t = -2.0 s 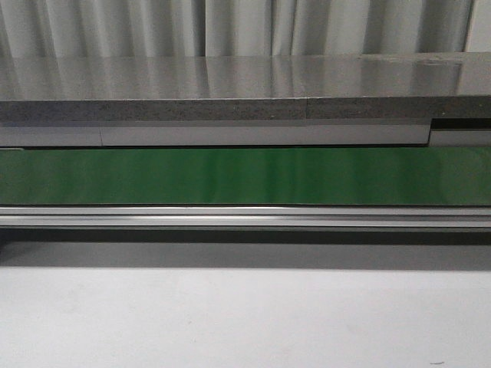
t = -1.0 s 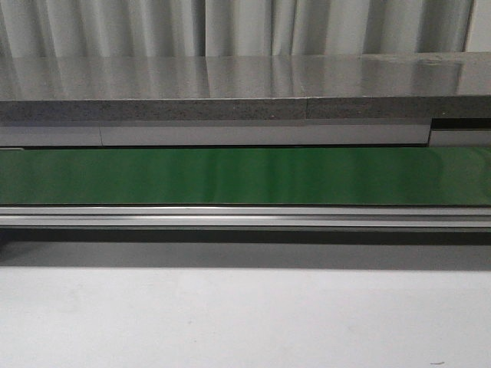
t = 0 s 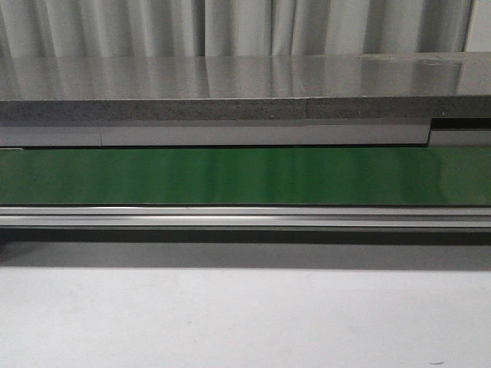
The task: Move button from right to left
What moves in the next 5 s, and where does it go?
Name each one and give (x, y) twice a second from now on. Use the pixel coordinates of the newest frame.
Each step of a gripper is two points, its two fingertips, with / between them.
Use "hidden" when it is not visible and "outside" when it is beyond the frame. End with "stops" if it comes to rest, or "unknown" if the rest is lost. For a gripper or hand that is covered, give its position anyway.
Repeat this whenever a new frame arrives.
black push button with orange cap: hidden hidden hidden hidden hidden hidden (479, 163) (443, 163) (408, 163) (373, 163) (338, 163)

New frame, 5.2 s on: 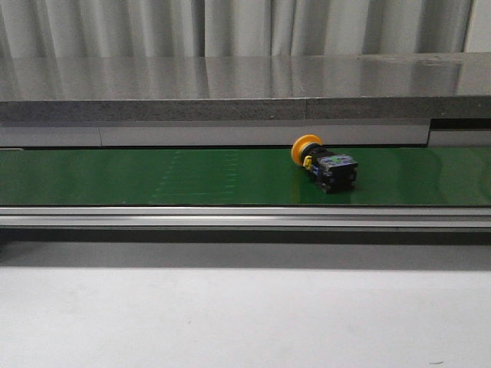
black push button with orange cap: (325, 163) (290, 163) (256, 163) (222, 164) (188, 164) (154, 164) (119, 164) (84, 164) (54, 164) (25, 164) (2, 164)
left gripper: outside outside outside outside outside outside outside (9, 141)/(84, 129) (6, 151)/(68, 141) (3, 164)/(47, 156) (0, 175)/(31, 169)

